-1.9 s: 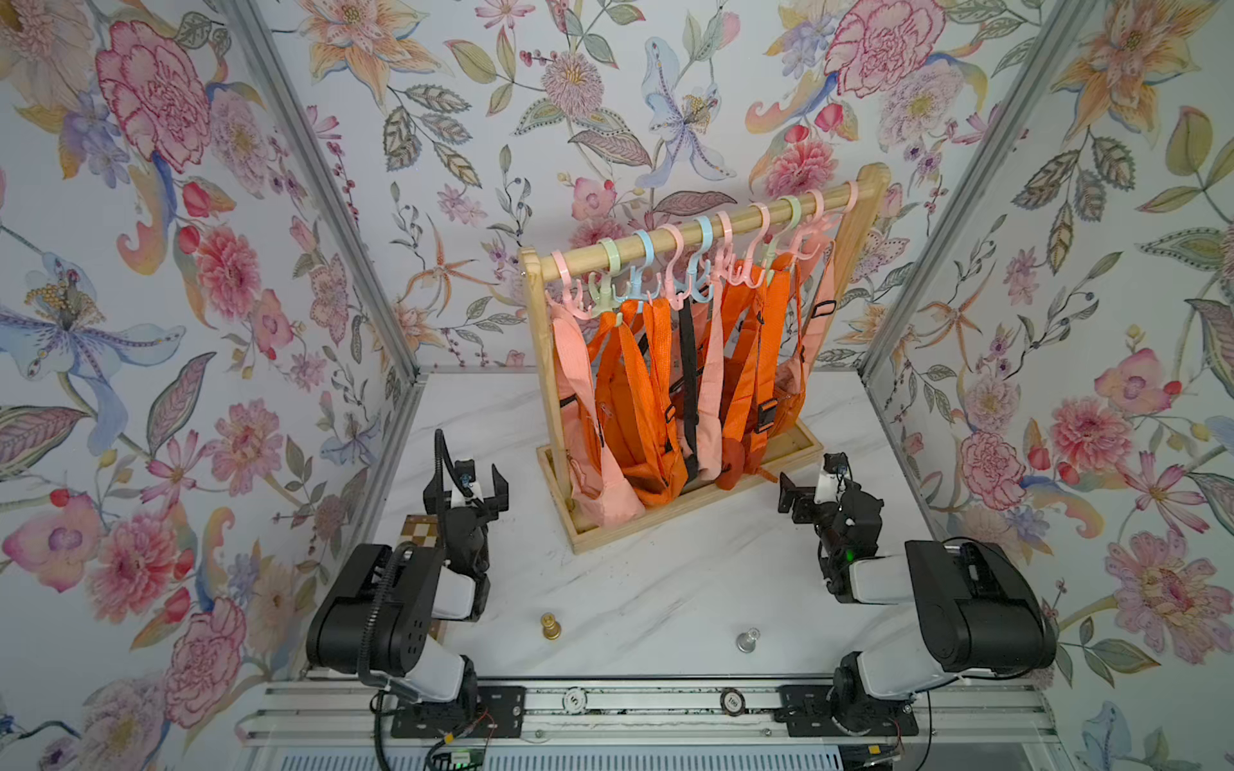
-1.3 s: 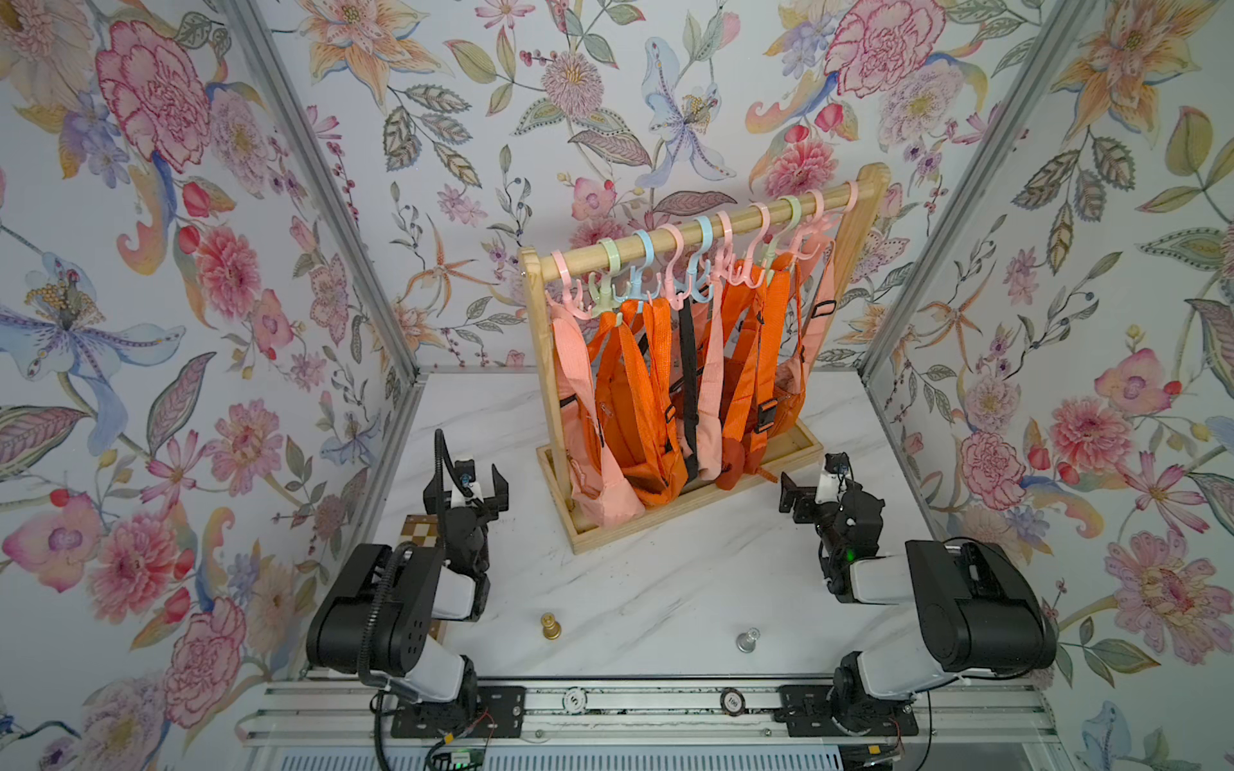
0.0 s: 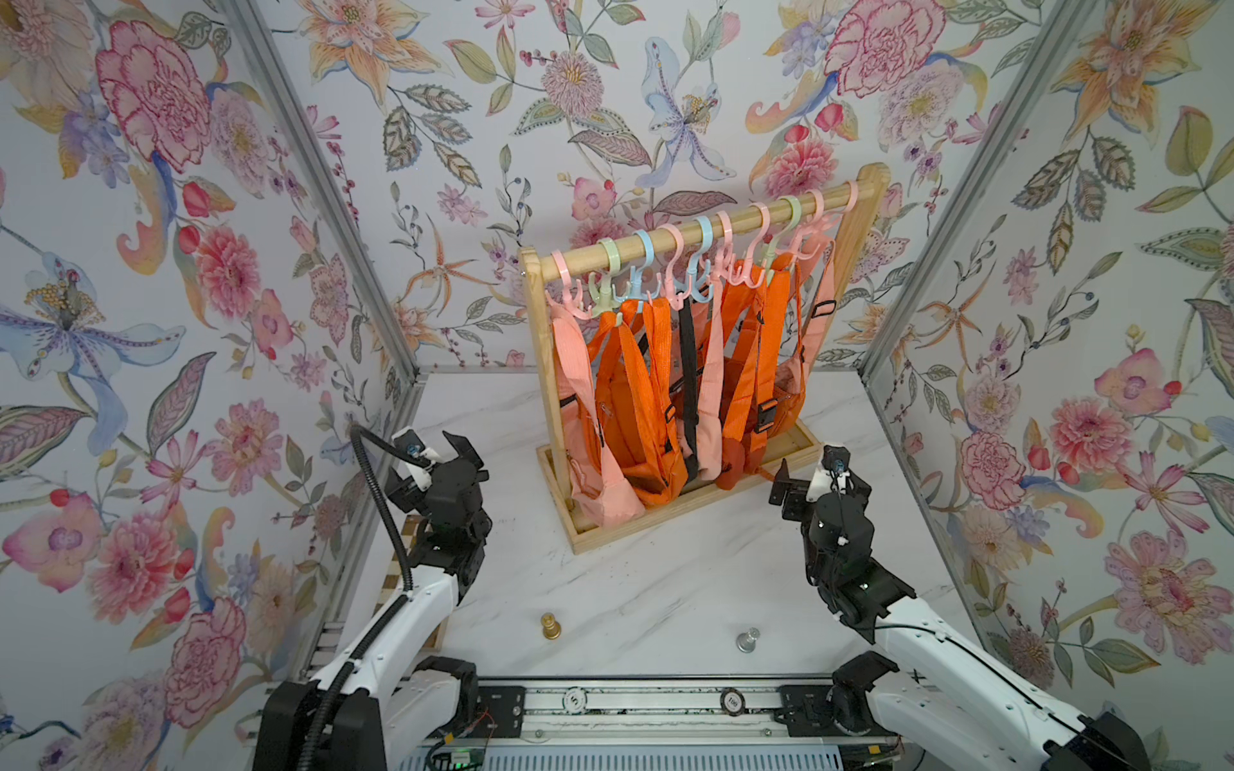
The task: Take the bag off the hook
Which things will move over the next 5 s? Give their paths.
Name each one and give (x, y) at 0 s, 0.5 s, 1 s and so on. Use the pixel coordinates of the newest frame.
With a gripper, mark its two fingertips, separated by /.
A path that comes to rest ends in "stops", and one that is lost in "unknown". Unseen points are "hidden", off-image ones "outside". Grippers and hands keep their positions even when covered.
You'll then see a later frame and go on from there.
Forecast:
wooden rack with hooks and bags: (694, 366) (694, 366) (694, 366) (694, 366) (694, 365) (690, 359) (676, 339) (664, 327) (656, 319) (650, 314) (644, 309)
pink sling bag: (596, 443) (596, 443) (596, 443) (596, 443) (596, 442) (588, 432) (563, 401) (545, 381) (536, 370) (532, 365) (529, 359)
orange sling bag: (632, 420) (632, 420) (632, 420) (632, 420) (632, 419) (627, 412) (603, 389) (587, 375) (578, 367) (573, 362) (569, 357)
robot's left gripper: (396, 467)/(446, 435) (445, 450)/(496, 429) (518, 427)/(570, 426) (529, 410)/(586, 412) (548, 395)/(590, 397) (537, 376)/(574, 376) (511, 357)/(545, 355) (502, 336)/(531, 332) (493, 315)/(521, 311) (484, 321)/(525, 314) (482, 327)/(529, 318)
robot's right gripper: (786, 462)/(843, 469) (824, 401)/(861, 412) (844, 353)/(861, 360) (823, 333)/(839, 337) (806, 331)/(817, 332) (805, 331)/(814, 331) (796, 331)/(805, 331) (783, 328)/(792, 328) (768, 317)/(777, 317) (752, 319)/(772, 321) (779, 318)/(803, 320)

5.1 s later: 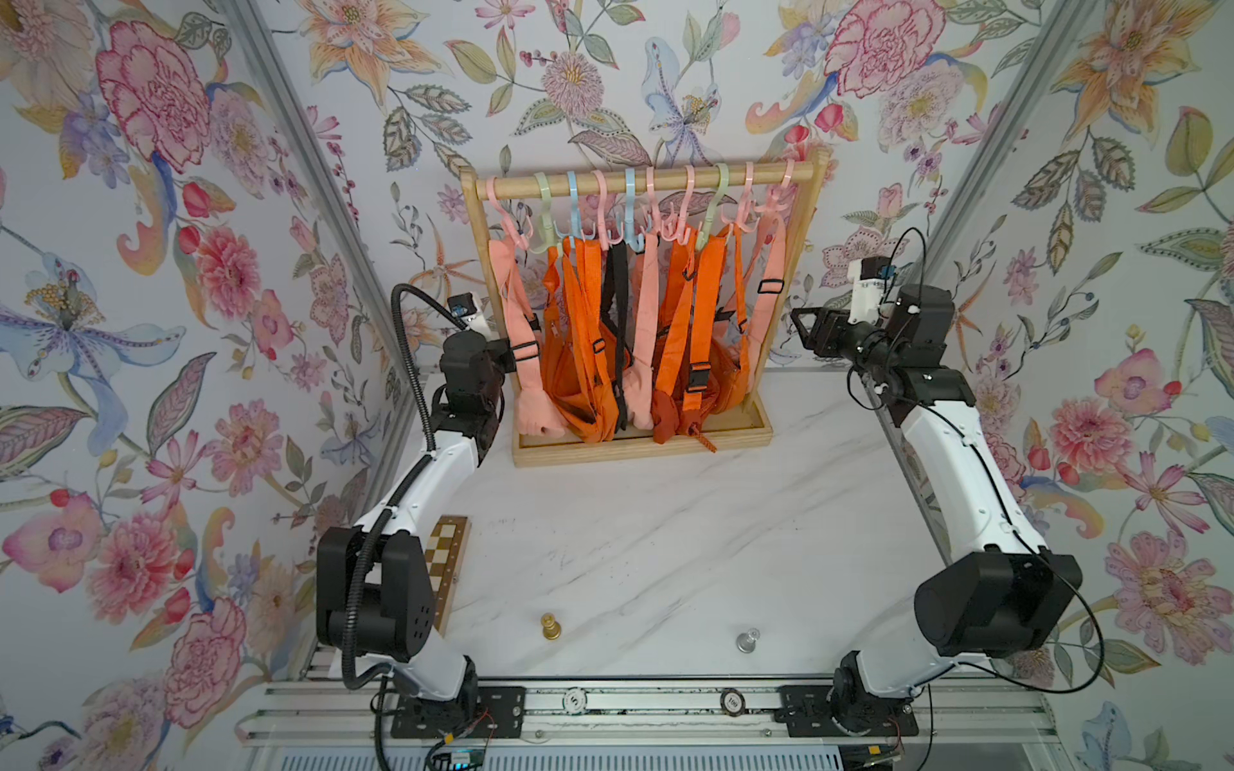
robot's left gripper: (477, 330)/(526, 319) (438, 349)/(487, 329) (405, 361)/(458, 328) (587, 288)/(645, 285) (642, 284)/(697, 288) (657, 280)/(711, 285) (568, 282)/(627, 279) (437, 294)/(497, 276) (465, 324)/(512, 311) (473, 325)/(519, 313) (488, 313)/(529, 304)
robot's right gripper: (792, 313)/(816, 314) (684, 319)/(702, 312) (775, 271)/(780, 271) (803, 256)/(807, 257) (741, 278)/(746, 278) (738, 267)/(748, 266) (665, 290)/(674, 286) (595, 316)/(613, 304) (585, 327)/(608, 312) (584, 333)/(607, 319) (584, 336)/(607, 323)

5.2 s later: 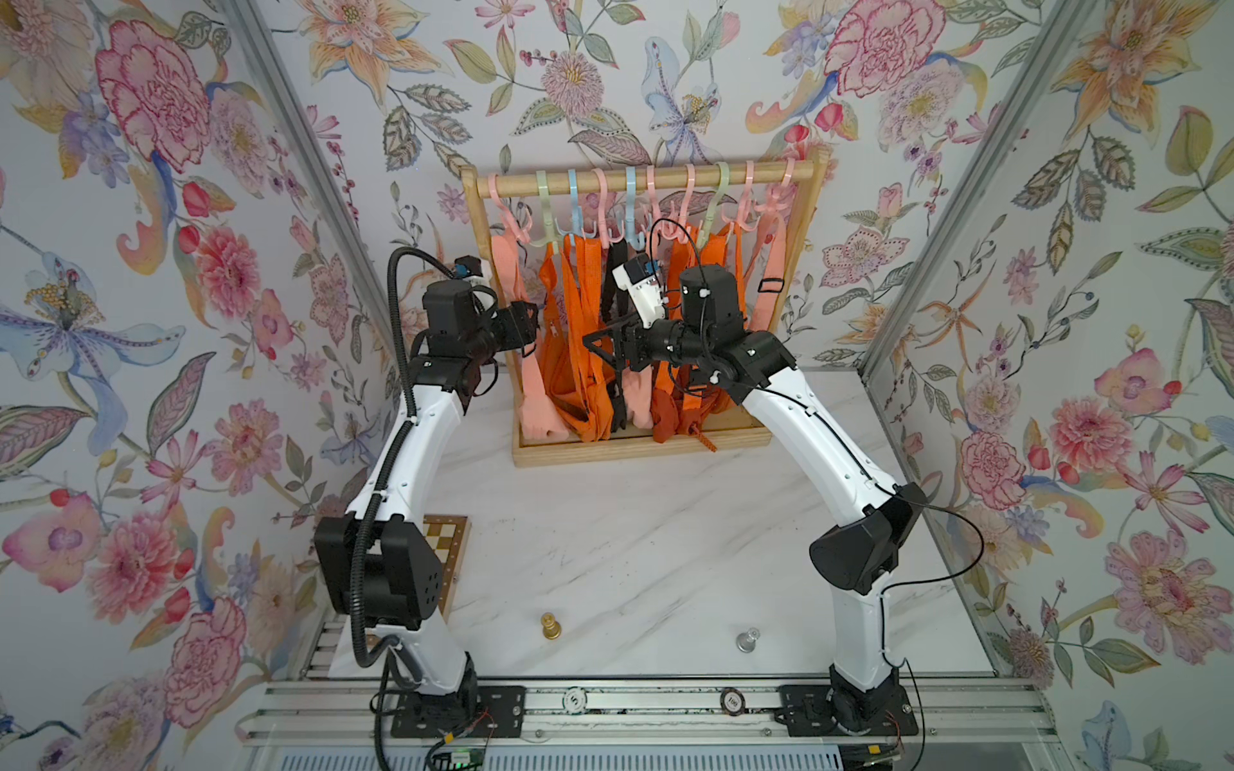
pink sling bag: (530, 359) (524, 348) (519, 337) (514, 357) (503, 386) (496, 399) (503, 399) (504, 417) (514, 416) (526, 416) (544, 405)
robot's left gripper: (506, 315)/(538, 308) (517, 282)/(528, 280) (495, 216)/(504, 215) (488, 249)/(496, 248) (463, 270)/(473, 268) (480, 271)/(489, 269) (469, 272)/(477, 268) (489, 288)/(497, 285) (494, 287)/(502, 284) (504, 285)/(513, 281) (524, 254)/(533, 253)
robot's right gripper: (584, 341)/(606, 328) (583, 350)/(606, 338) (587, 371)/(609, 359) (591, 361)/(612, 347) (576, 369)/(606, 348) (522, 400)/(547, 360) (493, 395)/(524, 355) (477, 404)/(499, 368) (504, 370)/(506, 366) (509, 387)/(521, 367) (587, 396)/(607, 368)

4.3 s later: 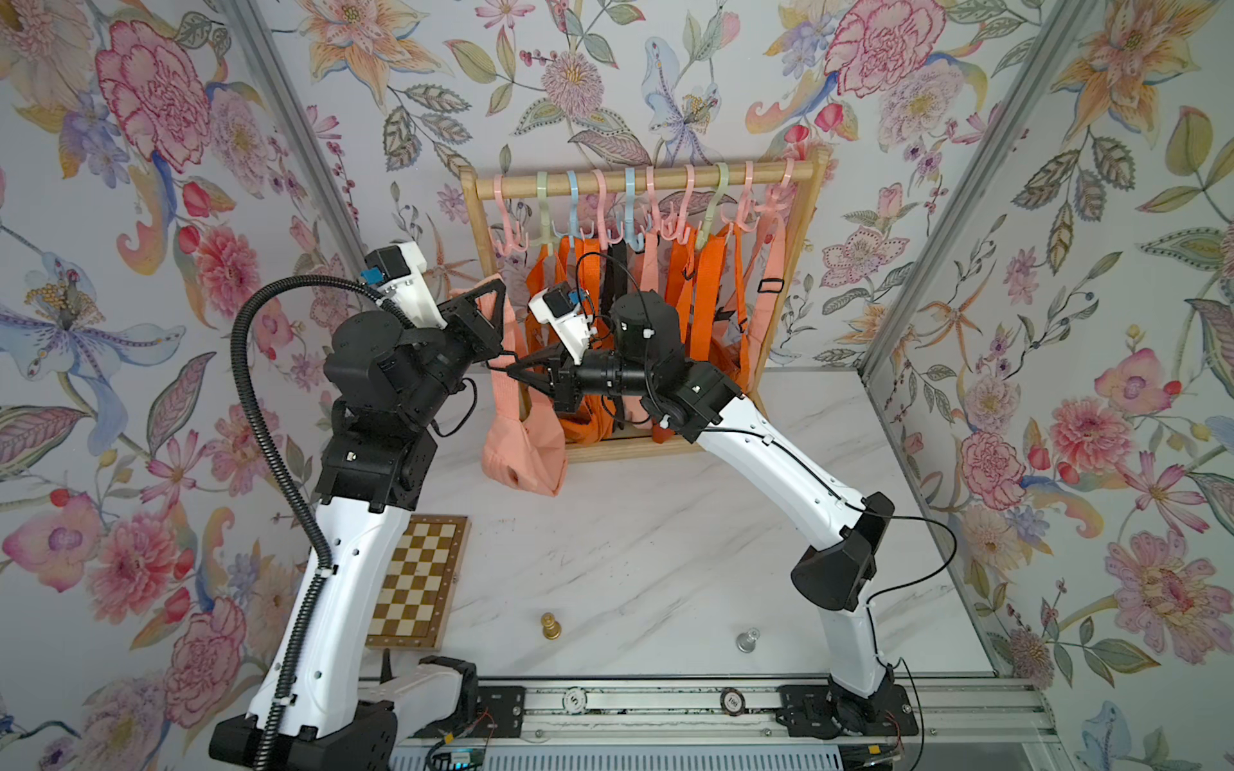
pink sling bag: (519, 420) (537, 410) (555, 399) (560, 401) (569, 402) (612, 412) (741, 446) (835, 490) (858, 493) (854, 497) (822, 459)
robot's left gripper: (496, 288)/(505, 284) (522, 258)/(531, 256) (545, 260)/(554, 260) (561, 272)/(570, 271) (564, 275)/(572, 275) (586, 301)/(594, 300) (727, 360)/(735, 361) (809, 398)/(817, 400) (822, 424)/(844, 429) (795, 442)/(831, 451) (778, 454)/(813, 460)
robot's right gripper: (508, 370)/(509, 369) (538, 404)/(557, 375) (627, 365)/(651, 338) (544, 377)/(565, 345) (544, 352)/(545, 350) (664, 343)/(664, 342) (821, 376)/(823, 376) (941, 425)/(942, 426) (944, 431)/(944, 432) (891, 419)/(892, 419) (853, 401)/(853, 401)

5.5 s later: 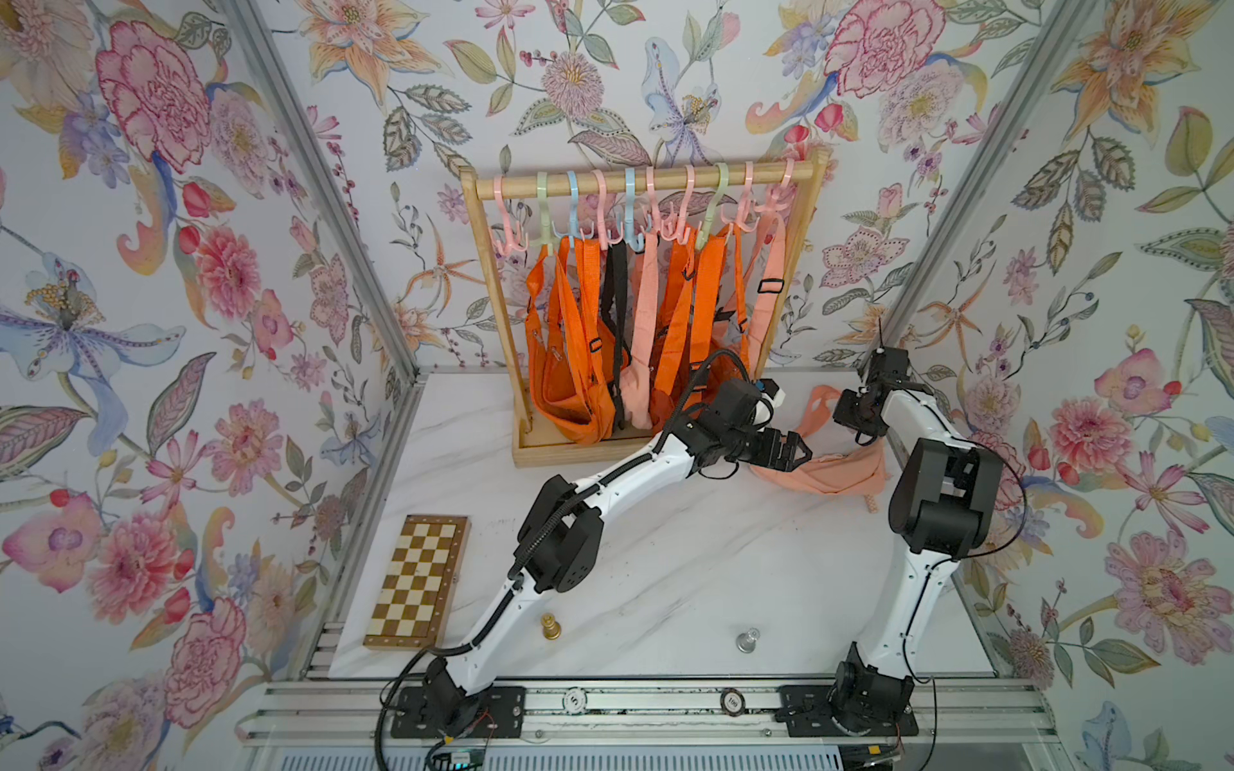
robot's left gripper: (769, 447)/(809, 454) (767, 445)/(807, 452) (743, 440)/(784, 446) (698, 406)/(739, 409) (689, 406)/(729, 409) (618, 341)/(670, 342) (487, 305)/(543, 293) (527, 311)/(561, 299) (543, 296)/(566, 288) (563, 285)/(576, 281) (558, 260)/(559, 260)
robot's right gripper: (840, 416)/(856, 423) (823, 401)/(868, 415) (811, 441)/(823, 444) (799, 492)/(810, 495) (819, 495)/(832, 501) (787, 380)/(805, 382) (685, 322)/(709, 317) (670, 344)/(694, 337) (671, 354)/(695, 348) (674, 370)/(697, 364) (676, 369)/(700, 364)

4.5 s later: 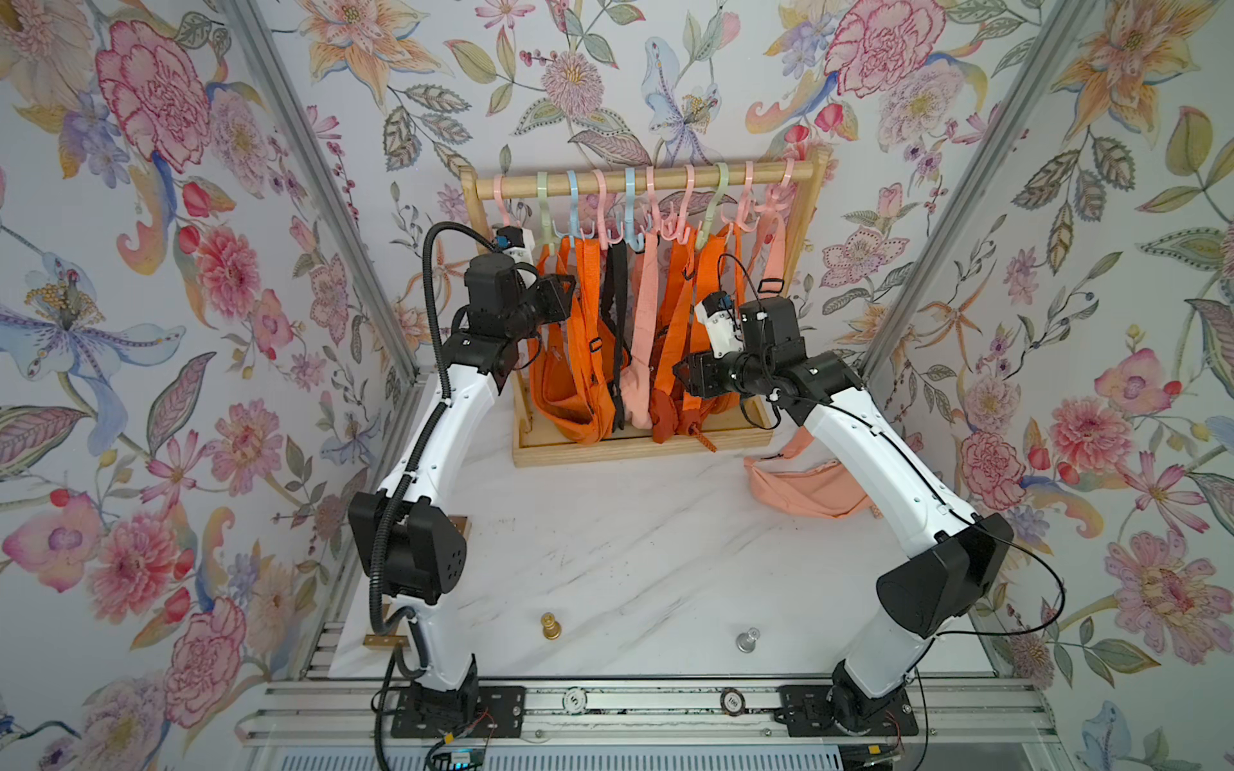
robot's left gripper: (563, 283)/(574, 280) (558, 259)/(559, 259) (540, 277)/(570, 270) (560, 269)/(573, 266) (562, 267)/(563, 267) (554, 257)/(555, 257) (554, 263)/(554, 263) (556, 272)/(557, 271) (555, 265)/(556, 264) (567, 269)/(568, 269) (551, 282)/(589, 275)
robot's right gripper: (674, 370)/(698, 364) (677, 369)/(700, 364) (681, 366)/(705, 361) (686, 371)/(710, 367) (684, 373)/(707, 370) (625, 365)/(646, 353) (548, 360)/(570, 338) (547, 322)/(572, 299) (554, 316)/(575, 295) (546, 306)/(563, 290) (566, 294)/(567, 293)

